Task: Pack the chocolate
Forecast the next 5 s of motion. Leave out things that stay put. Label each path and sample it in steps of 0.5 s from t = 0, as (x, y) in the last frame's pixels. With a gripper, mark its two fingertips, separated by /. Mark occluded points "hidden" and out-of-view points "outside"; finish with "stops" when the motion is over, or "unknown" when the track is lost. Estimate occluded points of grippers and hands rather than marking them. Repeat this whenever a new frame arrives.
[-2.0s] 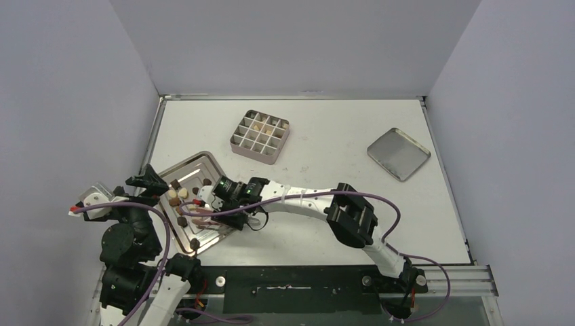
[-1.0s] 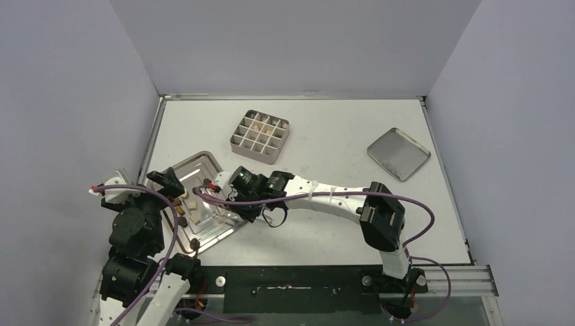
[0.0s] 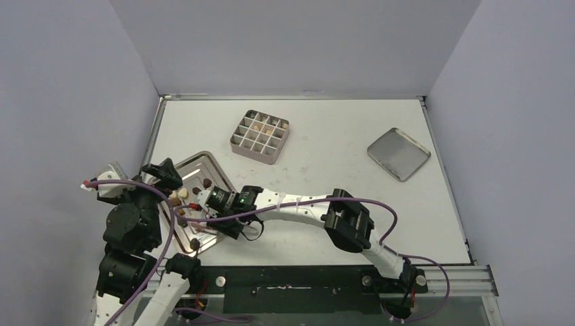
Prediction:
left gripper: (169, 159)/(182, 183) (167, 155)/(182, 180) (170, 155)/(183, 181) (171, 158)/(184, 183) (172, 163)/(185, 186) (167, 167)/(181, 190) (194, 171)/(200, 188) (210, 176)/(214, 190) (212, 178)/(215, 192) (201, 176)/(207, 192) (164, 170)/(178, 194)
right gripper: (187, 224)/(189, 216) (183, 223)/(184, 215) (183, 223)/(185, 216) (188, 218)/(190, 211) (200, 204)/(203, 197) (204, 208)/(207, 201) (216, 185)/(220, 178) (210, 173)/(216, 167) (217, 186)/(221, 179) (216, 194)/(221, 188) (207, 213)/(212, 206)

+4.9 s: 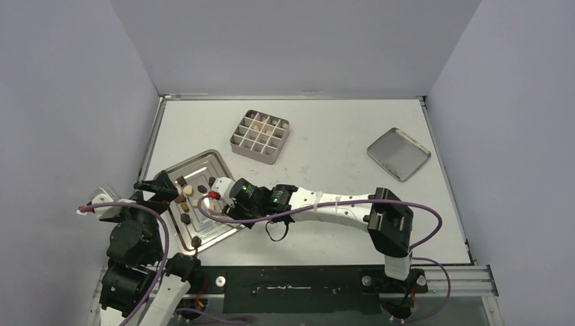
tan oblong chocolate: (212, 210) (212, 209) (211, 209) (231, 161) (251, 114) hidden hidden hidden hidden (255, 125) (255, 125)
right gripper: (208, 213)/(212, 206) (207, 212)/(211, 206) (207, 211)/(210, 205) (227, 163)/(231, 158) (247, 115)/(251, 112) (242, 117)/(246, 113) (241, 119)/(247, 116) (239, 124)/(246, 120) (226, 144)/(232, 138) (197, 190)/(202, 182) (193, 224)/(194, 216)

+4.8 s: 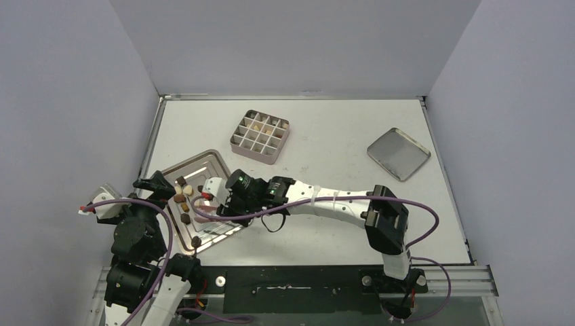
right gripper: (195, 214)/(198, 207) (190, 236)/(190, 228) (187, 241)/(187, 232) (191, 235)/(191, 226) (190, 236)/(191, 227) (186, 237)/(187, 228) stops

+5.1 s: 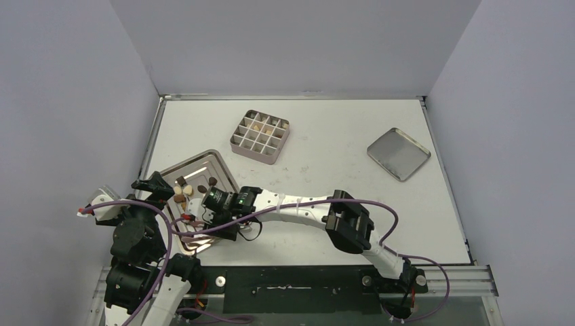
dark round chocolate: (186, 238) (188, 235) (194, 229) (209, 204) (234, 140) (242, 122) hidden hidden (247, 122) stops
right gripper: (182, 239)/(183, 231) (184, 237)/(185, 230) (191, 230)/(192, 224) (205, 205)/(208, 200) (231, 141)/(234, 137) (239, 122)/(243, 118) (238, 127)/(243, 122) (232, 135)/(238, 130) (210, 171)/(215, 166) (199, 186)/(203, 180) (192, 193)/(196, 186)

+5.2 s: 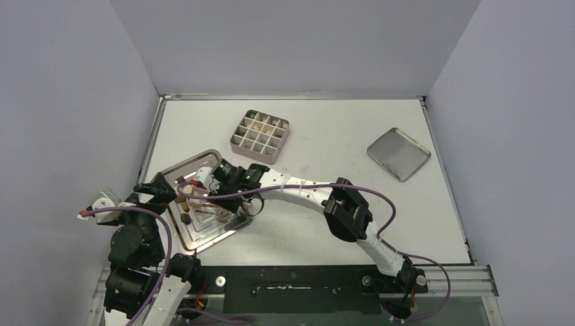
cream square chocolate: (197, 204) (197, 204) (197, 204) (197, 204) (197, 204) (200, 203) (206, 203) (207, 204) (207, 204) (207, 203) (207, 197)
right gripper: (190, 196)/(193, 189) (191, 204)/(195, 196) (191, 205)/(194, 198) (192, 206)/(194, 199) (193, 205)/(196, 199) (195, 198)/(198, 192) (197, 185)/(202, 179) (198, 192)/(203, 185) (199, 203)/(203, 196) (203, 205)/(206, 199) (205, 200)/(207, 195)

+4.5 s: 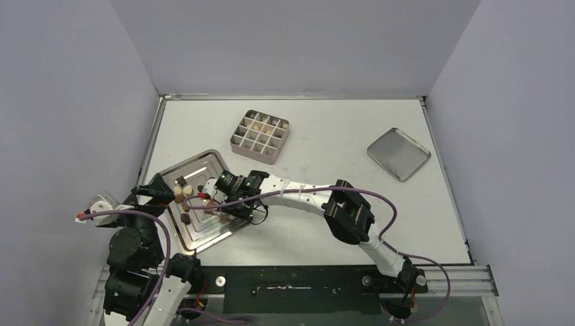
cream square chocolate: (207, 203) (208, 197) (228, 145) (241, 127) hidden hidden hidden (252, 133) stops
right gripper: (203, 205)/(206, 199) (205, 200)/(208, 195) (225, 146)/(229, 142) (237, 129)/(241, 125) (240, 131)/(244, 127) (236, 137)/(241, 131) (218, 153)/(223, 148) (195, 182)/(199, 176) (184, 213)/(185, 205) (184, 222)/(184, 213) (185, 224)/(185, 213)

